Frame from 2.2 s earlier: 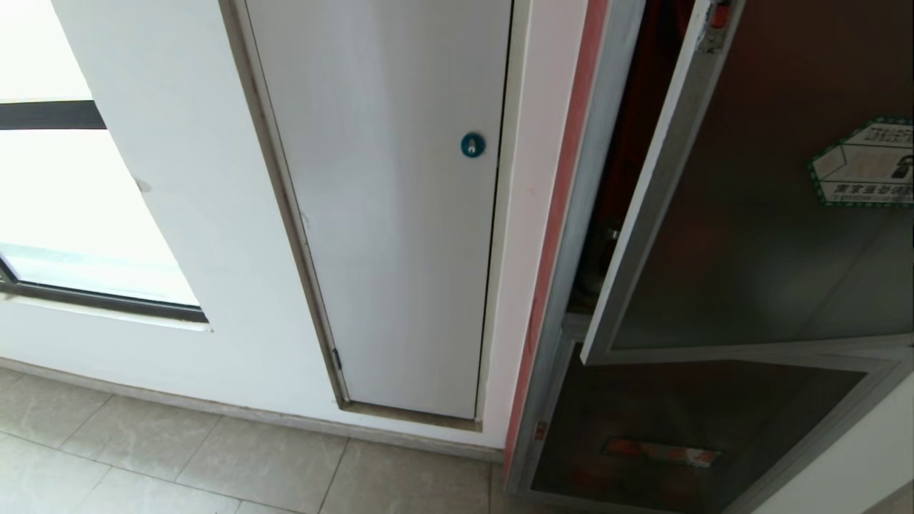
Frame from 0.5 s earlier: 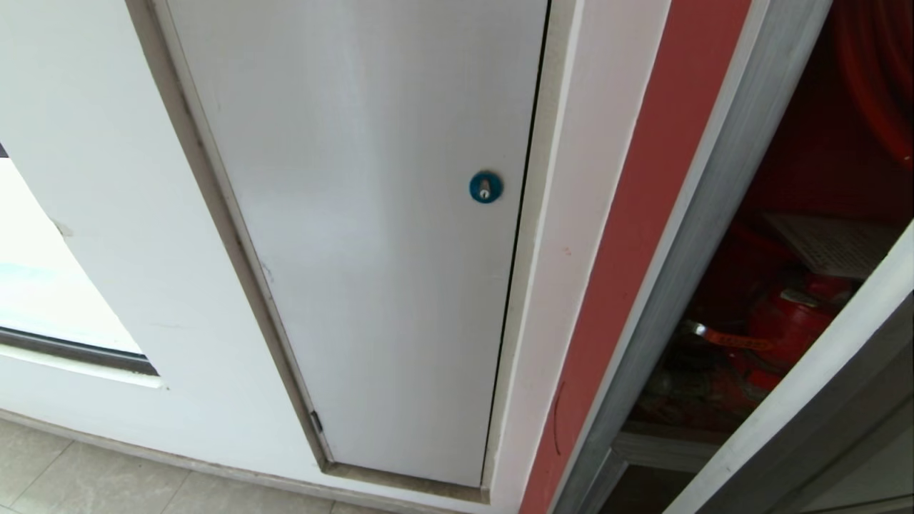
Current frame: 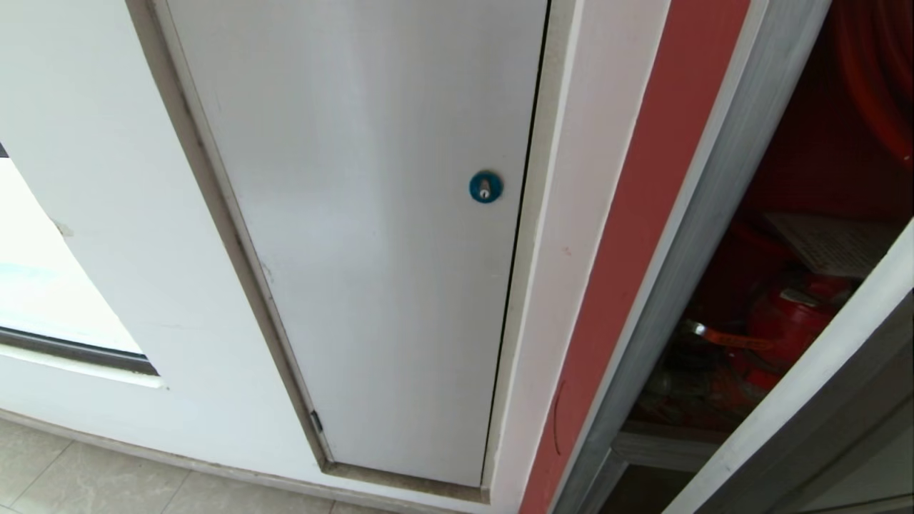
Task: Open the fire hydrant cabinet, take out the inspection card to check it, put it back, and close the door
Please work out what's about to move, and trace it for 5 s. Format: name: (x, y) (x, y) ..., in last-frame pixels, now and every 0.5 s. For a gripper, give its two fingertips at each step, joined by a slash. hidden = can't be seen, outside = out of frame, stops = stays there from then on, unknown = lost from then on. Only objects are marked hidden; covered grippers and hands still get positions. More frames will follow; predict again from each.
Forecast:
metal-framed glass cabinet door: (835, 414) (835, 412) (834, 411) (832, 407) (830, 403) (827, 373) (821, 323) (814, 291) (808, 274) (804, 265) (805, 264)
black robot gripper: outside outside outside outside (874, 311)/(875, 318) (851, 288)/(852, 295) (805, 266)/(807, 273) (769, 251)/(770, 258) (746, 238)/(748, 245) (735, 230)/(736, 237) (735, 227)/(736, 234)

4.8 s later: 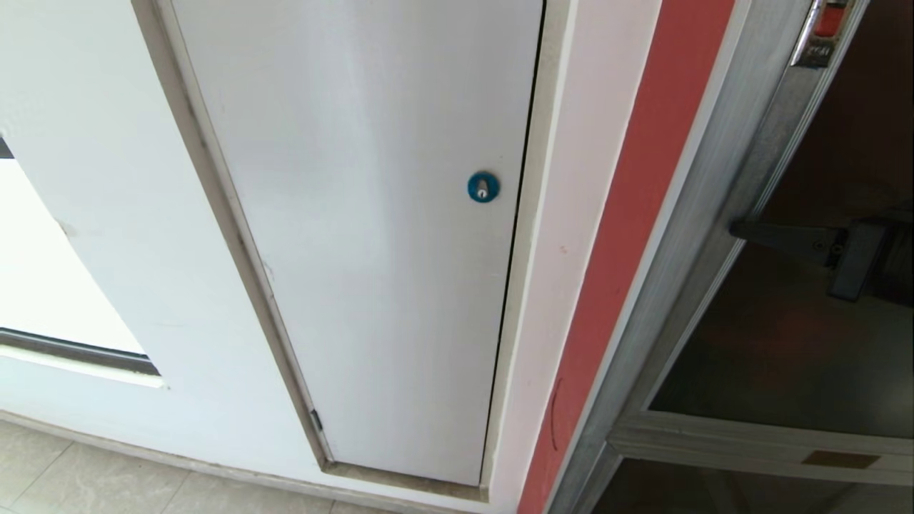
black robot gripper: (730, 224)/(731, 231) (743, 231)/(744, 238) (765, 240)/(767, 247) (813, 223)/(815, 230) outside outside outside outside outside outside outside

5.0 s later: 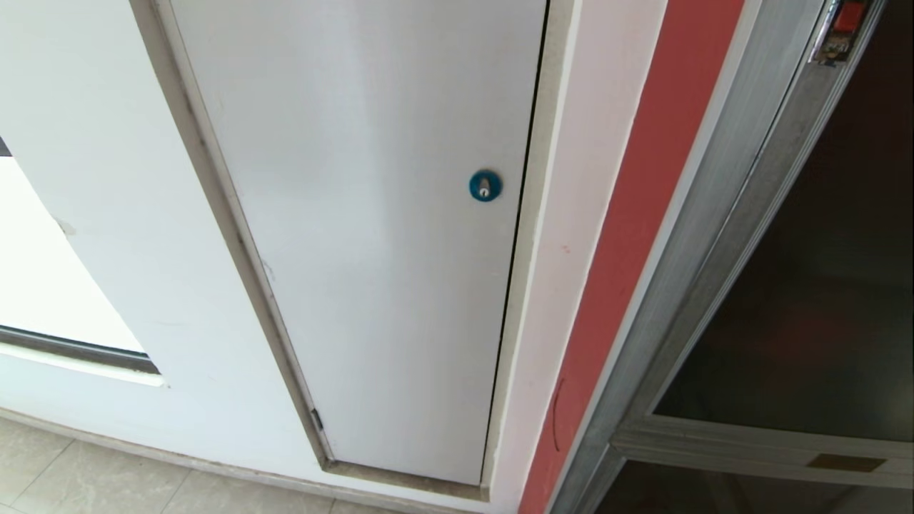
black robot gripper: outside outside outside (834, 0)/(837, 3) (824, 2)/(825, 7) (816, 5)/(817, 11) (822, 3)/(823, 9) outside outside outside outside

